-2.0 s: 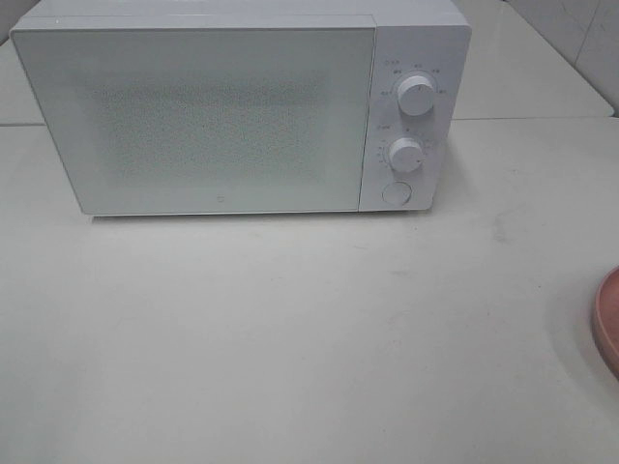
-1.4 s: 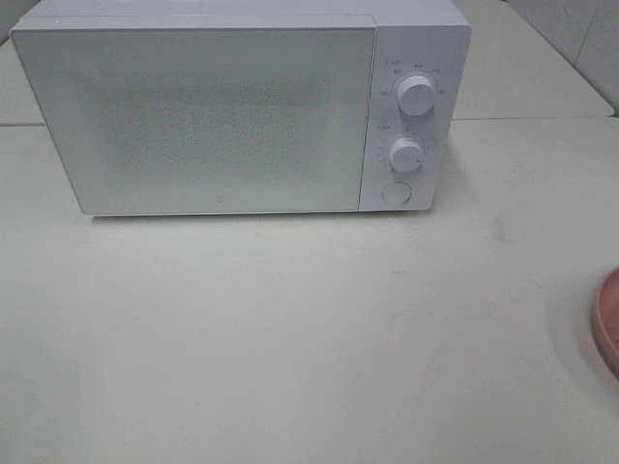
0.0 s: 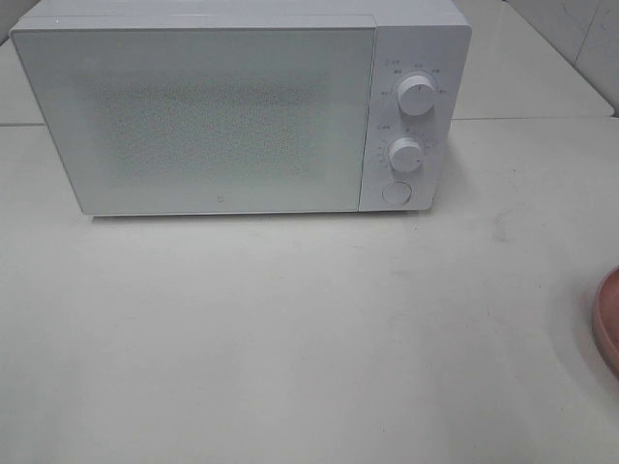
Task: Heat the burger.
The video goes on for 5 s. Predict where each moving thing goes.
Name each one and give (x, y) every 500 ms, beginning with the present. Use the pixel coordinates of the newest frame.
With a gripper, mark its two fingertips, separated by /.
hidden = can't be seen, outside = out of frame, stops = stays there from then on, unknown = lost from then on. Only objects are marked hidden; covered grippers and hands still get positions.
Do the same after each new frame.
black robot gripper: outside outside (534, 114)/(541, 107) (474, 156)/(482, 149) (431, 209)/(440, 205) (426, 225)/(433, 227) (444, 217)/(447, 227) (450, 235)/(452, 245) (440, 232)/(442, 241) (411, 211)/(413, 220) (397, 194)/(399, 202)

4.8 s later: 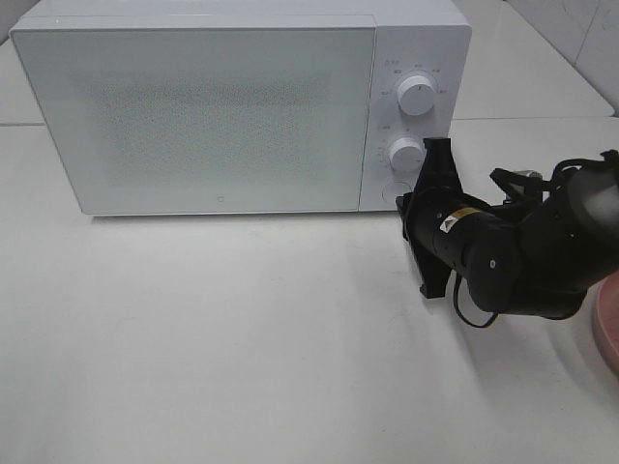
white microwave door: (205, 120) (205, 120) (205, 120) (197, 138) (163, 182) (124, 213) (116, 218) stops
black robot gripper: (399, 198)/(401, 206) (393, 188)/(395, 196) (391, 188)/(393, 196) (391, 187)/(393, 195) (391, 186)/(393, 193) (392, 187)/(394, 194) (400, 200)/(402, 208) (414, 230)/(417, 236) (425, 268)/(428, 275) (434, 323)/(438, 329) (467, 349)/(474, 352)

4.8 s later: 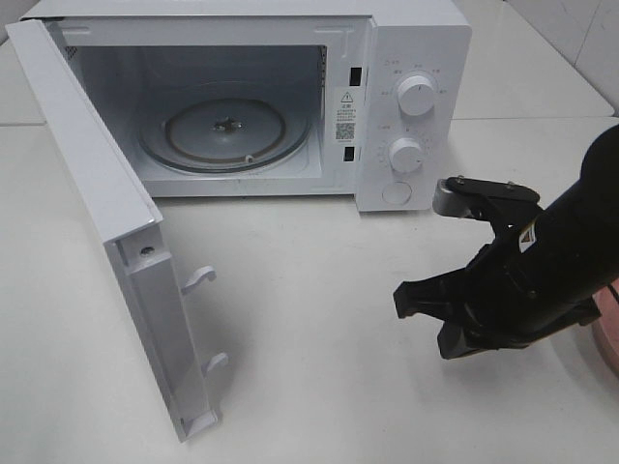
black robot gripper: (442, 354)/(448, 358) (503, 342)/(514, 344) (565, 330)/(579, 331) (602, 323)/(617, 323) outside outside outside (584, 365)/(617, 354) (574, 375)/(617, 356) (591, 367)/(609, 352) (617, 362)/(617, 350)

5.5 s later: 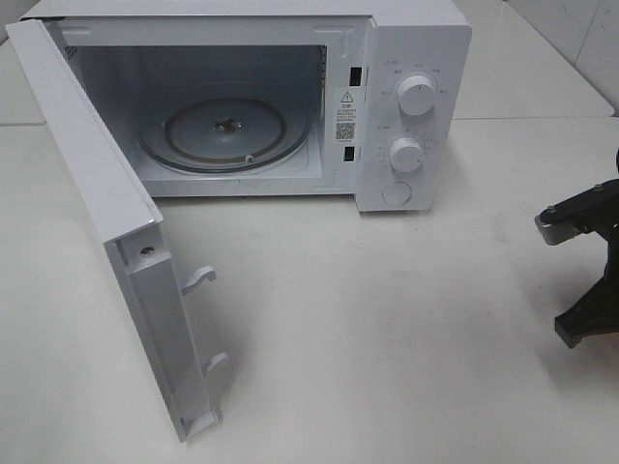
pink plate: hidden hidden (615, 242) (588, 248) (543, 259) (498, 271) (445, 244) (392, 218) (339, 191) (327, 219) (311, 220)
burger: hidden hidden hidden hidden hidden (499, 215) (438, 189) (377, 164) (315, 139) (305, 173) (291, 177)
black robot gripper: (617, 334)/(617, 323) (617, 317)/(617, 305) (617, 301)/(617, 287) (602, 302)/(603, 286) (575, 314)/(576, 295) (547, 327)/(549, 304) (504, 300)/(504, 280) (461, 274)/(458, 256) (418, 247)/(412, 232) (411, 263)/(407, 247) (397, 256)/(393, 240)

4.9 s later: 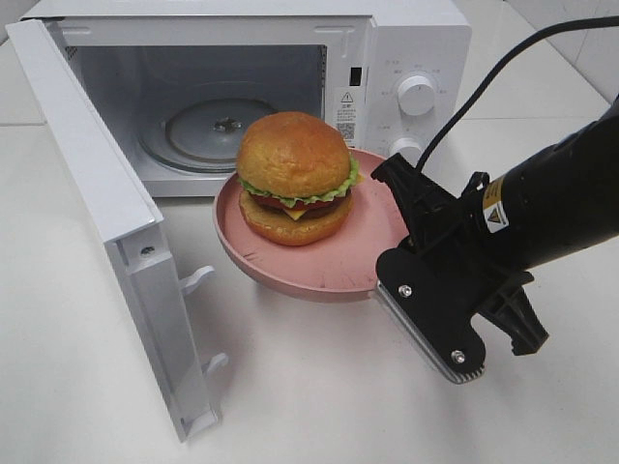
pink plate: (317, 222) (288, 213) (240, 195) (229, 178) (219, 162) (209, 147) (205, 137) (211, 133) (217, 130) stops
burger: (296, 178) (270, 172) (226, 154) (219, 139) (209, 125) (197, 111) (193, 101) (200, 98) (206, 95) stops
black robot gripper: (404, 259)/(400, 244) (370, 242)/(366, 227) (315, 221)/(311, 208) (284, 198)/(281, 185) (266, 181)/(263, 169) (251, 166)/(249, 154) (242, 155)/(240, 144) (243, 153)/(242, 141) (245, 150)/(243, 138) (257, 168)/(251, 113) (277, 208)/(267, 102)

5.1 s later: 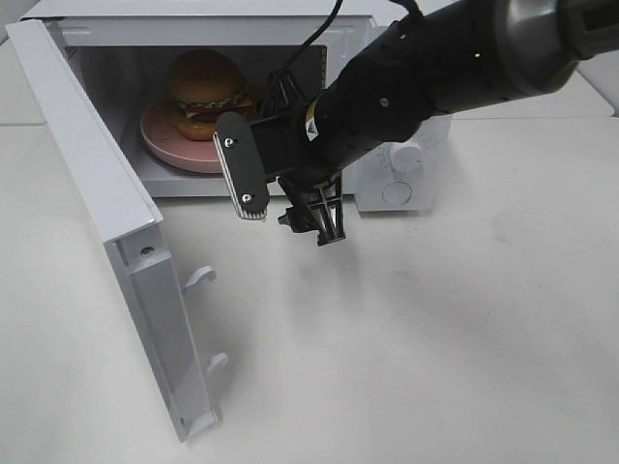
black robot gripper: (282, 218)/(271, 102) (322, 220)/(324, 106) (361, 222)/(377, 111) (453, 230)/(503, 174) (585, 285)/(617, 246) outside outside outside outside outside outside

